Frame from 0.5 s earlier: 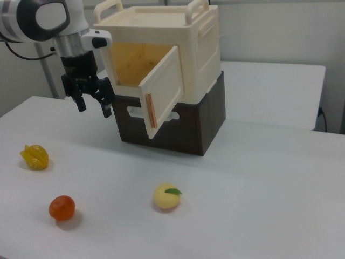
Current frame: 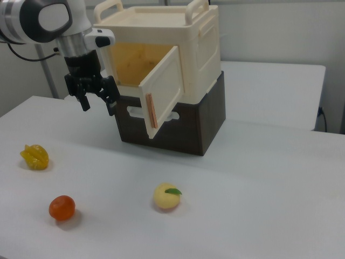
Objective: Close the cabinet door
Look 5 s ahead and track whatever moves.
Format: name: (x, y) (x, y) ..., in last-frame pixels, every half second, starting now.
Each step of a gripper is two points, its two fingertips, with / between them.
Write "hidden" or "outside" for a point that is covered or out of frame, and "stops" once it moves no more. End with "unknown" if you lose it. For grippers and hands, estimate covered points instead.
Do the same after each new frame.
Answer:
cream cabinet door with orange handle: (162, 90) (162, 90) (162, 90) (162, 90) (162, 90) (162, 90) (162, 90) (159, 89) (150, 87) (147, 80) (143, 73)
gripper: (112, 114)/(88, 110) (111, 117)/(92, 114) (103, 118)/(102, 118) (112, 105)/(112, 105) (120, 76)/(120, 76) (148, 75)/(147, 75) (158, 82)/(158, 82) (152, 86)/(151, 86) (133, 80)/(132, 80) (119, 76)/(119, 76) (125, 68)/(125, 68)

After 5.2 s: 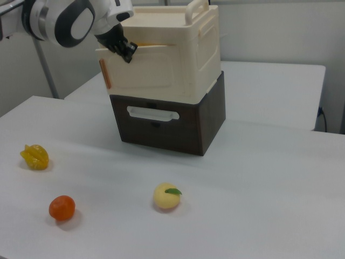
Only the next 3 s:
gripper: (130, 60)/(129, 60) (136, 59)/(136, 59) (138, 54)/(138, 54) (138, 59)/(138, 59) (127, 94)/(127, 94) (97, 113)/(97, 113) (99, 119)/(95, 118)

